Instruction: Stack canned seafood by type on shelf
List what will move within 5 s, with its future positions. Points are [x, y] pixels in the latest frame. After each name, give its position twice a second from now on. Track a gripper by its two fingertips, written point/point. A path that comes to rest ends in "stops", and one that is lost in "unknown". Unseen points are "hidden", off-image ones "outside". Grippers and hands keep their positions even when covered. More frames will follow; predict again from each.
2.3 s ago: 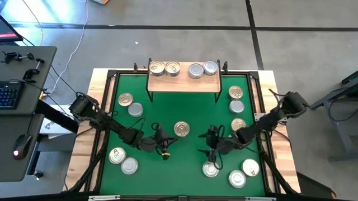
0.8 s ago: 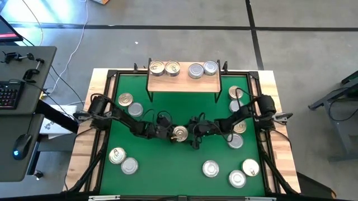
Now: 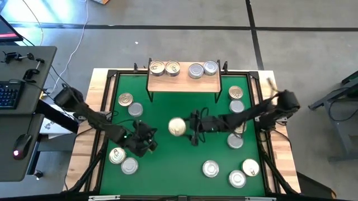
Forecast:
gold pull-tab can: [177, 127] [165, 103] [156, 83] stops
silver can: [130, 166] [130, 166] [130, 166] [130, 166] [130, 166] [130, 166] [130, 166] [130, 166] [130, 166] [131, 166] [140, 161]
robot's left gripper: [157, 129]/[157, 129] [152, 118]/[152, 118] [149, 101]/[149, 101] [155, 88]/[155, 88] [157, 82]/[157, 82] [156, 80]/[156, 80] [156, 80]/[156, 80] [161, 87]/[161, 87] [143, 115]/[143, 115] [132, 162]/[132, 162] [143, 173]/[143, 173]
robot's right gripper: [178, 132]/[179, 120] [162, 92]/[165, 80] [158, 89]/[162, 78] [158, 89]/[162, 77] [158, 89]/[163, 76] [158, 92]/[161, 78] [170, 114]/[171, 99] [186, 135]/[189, 120] [188, 138]/[192, 124] [195, 141]/[198, 126] [193, 138]/[197, 123]

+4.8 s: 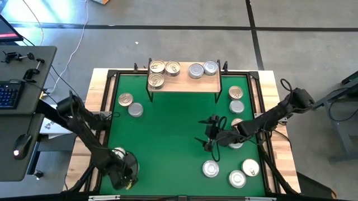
silver can: [131, 166] [153, 153] [162, 149] [162, 149] [162, 133] [162, 133] [164, 132] [172, 130] [196, 104] [207, 86] [207, 83]
robot's left gripper: [131, 174]/[131, 174] [167, 159]/[167, 159] [159, 161]/[159, 161] [161, 158]/[161, 158] [168, 155]/[168, 155] [153, 136]/[153, 136] [159, 132]/[159, 132] [154, 137]/[154, 137] [165, 135]/[165, 135] [196, 101]/[196, 101] [200, 85]/[200, 85]
robot's right gripper: [194, 137]/[198, 122] [193, 139]/[197, 124] [185, 139]/[189, 125] [178, 152]/[176, 137] [172, 150]/[170, 135] [169, 139]/[169, 126] [164, 141]/[164, 127] [171, 138]/[172, 126] [194, 113]/[200, 101] [204, 89]/[213, 79] [203, 90]/[212, 79]

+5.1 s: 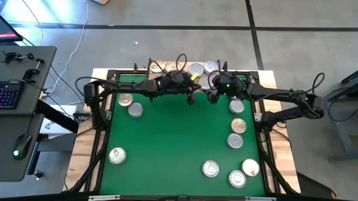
robot's left gripper: [201, 86]/[201, 86] [208, 85]/[208, 85] [208, 84]/[208, 84] [209, 88]/[209, 88] [192, 109]/[192, 109] [178, 115]/[178, 115] [178, 103]/[178, 103] [179, 102]/[179, 102] [178, 108]/[178, 108] stops
robot's right gripper: [203, 90]/[212, 79] [206, 90]/[214, 79] [211, 88]/[220, 76] [217, 89]/[227, 78] [210, 92]/[218, 82] [206, 86]/[211, 78] [201, 87]/[205, 81] [195, 91]/[198, 85] [195, 99]/[198, 93] [199, 88]/[202, 81] [194, 74]/[198, 68]

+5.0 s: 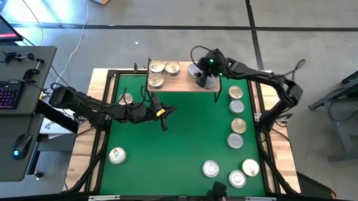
silver can: [210, 169] [210, 169] [210, 169] [210, 169] [210, 169] [210, 169] [210, 169] [188, 142] [187, 140] [187, 140] [188, 134]
robot's left gripper: [178, 107]/[178, 107] [178, 107]/[178, 107] [178, 108]/[178, 108] [178, 113]/[178, 113] [182, 118]/[182, 118] [185, 129]/[185, 129] [184, 132]/[184, 132] [181, 130]/[181, 130] [173, 135]/[173, 135] [176, 139]/[176, 139] [181, 134]/[181, 134]
robot's right gripper: [194, 73]/[197, 68] [191, 67]/[195, 61] [191, 64]/[195, 58] [214, 124]/[213, 116] [219, 150]/[216, 142] [220, 161]/[214, 149] [213, 169]/[208, 157] [192, 148]/[193, 135] [206, 150]/[206, 139] [201, 148]/[201, 135] [187, 146]/[188, 133]

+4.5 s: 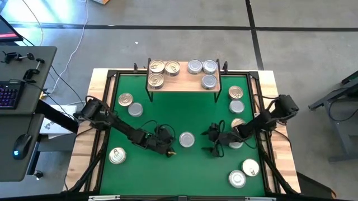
silver can: [187, 140] [188, 134] [189, 128] [191, 122] [194, 82] stops
robot's left gripper: [176, 139]/[176, 139] [181, 134]/[181, 134] [179, 132]/[179, 132] [172, 124]/[172, 124] [191, 89]/[191, 89] [194, 80]/[194, 80] [193, 80]/[193, 80] [190, 80]/[190, 80] [192, 78]/[192, 78] [195, 78]/[195, 78] [191, 81]/[191, 81]
robot's right gripper: [201, 148]/[201, 135] [187, 146]/[188, 133] [183, 144]/[185, 132] [189, 128]/[193, 116] [192, 89]/[198, 78] [192, 87]/[198, 76] [193, 88]/[199, 77] [195, 85]/[202, 74] [194, 87]/[200, 75] [190, 88]/[196, 77] [191, 88]/[198, 76]

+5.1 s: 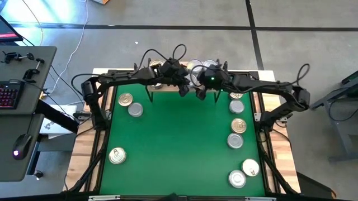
gold pull-tab can: [117, 156] [117, 156] [117, 156] [117, 156] [117, 156] [117, 156] [137, 151] [153, 147] [158, 144] [165, 134] [169, 129]
robot's left gripper: [190, 81]/[190, 81] [196, 79]/[196, 79] [194, 89]/[194, 89] [189, 123]/[189, 123] [180, 135]/[180, 135] [125, 158]/[125, 158] [130, 156]/[130, 156] [149, 148]/[149, 148] [148, 153]/[148, 153] [169, 148]/[169, 148] [156, 131]/[156, 131]
robot's right gripper: [193, 86]/[199, 75] [205, 91]/[211, 78] [204, 124]/[208, 110] [209, 152]/[212, 138] [205, 159]/[204, 147] [199, 148]/[200, 140] [199, 148]/[200, 140] [199, 148]/[200, 140] [199, 147]/[200, 140] [198, 145]/[199, 137] [185, 138]/[186, 124]

